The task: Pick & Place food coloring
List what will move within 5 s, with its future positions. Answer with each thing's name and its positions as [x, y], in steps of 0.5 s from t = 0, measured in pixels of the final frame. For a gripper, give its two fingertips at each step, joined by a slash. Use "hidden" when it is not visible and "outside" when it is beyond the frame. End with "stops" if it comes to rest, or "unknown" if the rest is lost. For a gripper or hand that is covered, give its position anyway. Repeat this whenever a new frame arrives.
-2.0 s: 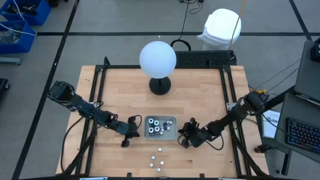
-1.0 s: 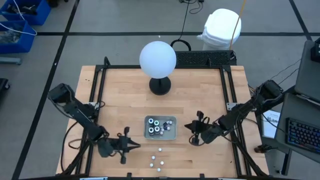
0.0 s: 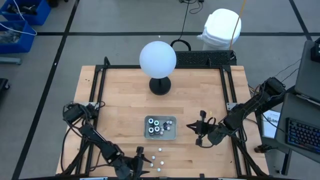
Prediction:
small white-capped food coloring bottle: [151, 165] [151, 165] [151, 165] [151, 165] [151, 168] [167, 159] [173, 144] hidden hidden hidden hidden
robot's left gripper: [152, 163]/[150, 172] [153, 163]/[151, 172] [155, 161]/[153, 170] [154, 161]/[153, 169] [153, 166]/[152, 169] [169, 162]/[169, 165] [174, 139]/[173, 142] [173, 130]/[172, 132] [171, 124]/[169, 126] [175, 125]/[175, 127] [169, 128]/[170, 131]

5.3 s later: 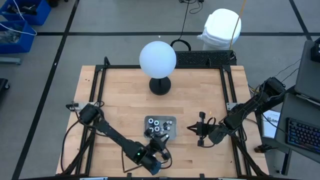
small white-capped food coloring bottle: [167, 136] [173, 131] hidden hidden hidden hidden hidden hidden hidden [162, 128] [162, 128]
robot's left gripper: [168, 133]/[170, 135] [174, 129]/[175, 131] [172, 127]/[171, 129] [172, 125]/[171, 127] [172, 123]/[171, 125] [171, 124]/[170, 126] [170, 123]/[169, 124] [170, 124]/[169, 125] [170, 122]/[169, 124] [171, 122]/[168, 125] [139, 132]/[139, 132]

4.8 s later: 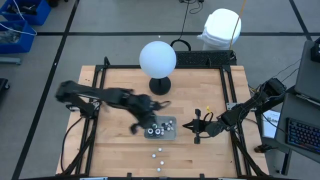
robot's left gripper: [159, 125]/[157, 128] [137, 138]/[137, 138] [134, 128]/[134, 128] [135, 129]/[135, 130] stops
robot's right gripper: [182, 125]/[182, 125] [181, 126]/[181, 126] [175, 131]/[175, 131] [164, 147]/[164, 147] [160, 159]/[159, 158] [160, 161]/[159, 157] [157, 157]/[156, 152] [158, 153]/[157, 148] stops

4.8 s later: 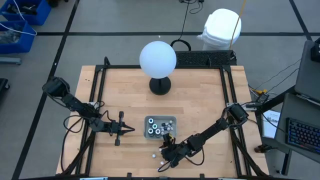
small white-capped food coloring bottle: [160, 150] [161, 151] [161, 150] [164, 143] [164, 127] stops
robot's right gripper: [160, 152]/[159, 147] [160, 152]/[159, 148] [160, 154]/[160, 152] [162, 145]/[162, 142] [164, 126]/[165, 124] [165, 125]/[165, 123] stops

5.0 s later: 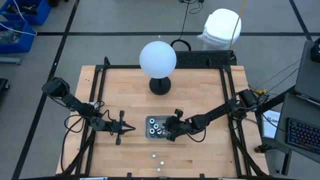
robot's left gripper: [136, 129]/[136, 130] [136, 129]/[136, 130] [136, 129]/[136, 130] [136, 133]/[136, 134] [136, 135]/[135, 135] [134, 135]/[134, 136] [137, 137]/[137, 138] [142, 147]/[142, 148] [152, 164]/[152, 165] [159, 158]/[157, 163] [157, 154]/[155, 159]
robot's right gripper: [164, 124]/[166, 121] [164, 123]/[166, 120] [168, 130]/[169, 127] [177, 133]/[177, 133] [179, 131]/[179, 131] [179, 129]/[179, 129] stops

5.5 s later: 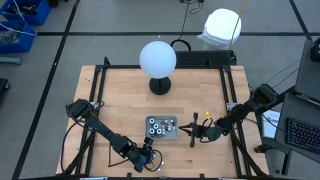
small white-capped food coloring bottle: [154, 156] [154, 156] [154, 156] [154, 156] [154, 157] [154, 163] [159, 152] [166, 137] [170, 125] hidden hidden
robot's left gripper: [156, 154]/[153, 159] [156, 153]/[154, 159] [156, 153]/[154, 159] [156, 154]/[154, 160] [155, 155]/[154, 158] [156, 160]/[155, 163] [162, 153]/[162, 155] [173, 123]/[173, 126] [171, 121]/[171, 123] [170, 121]/[170, 123] [173, 122]/[173, 124]

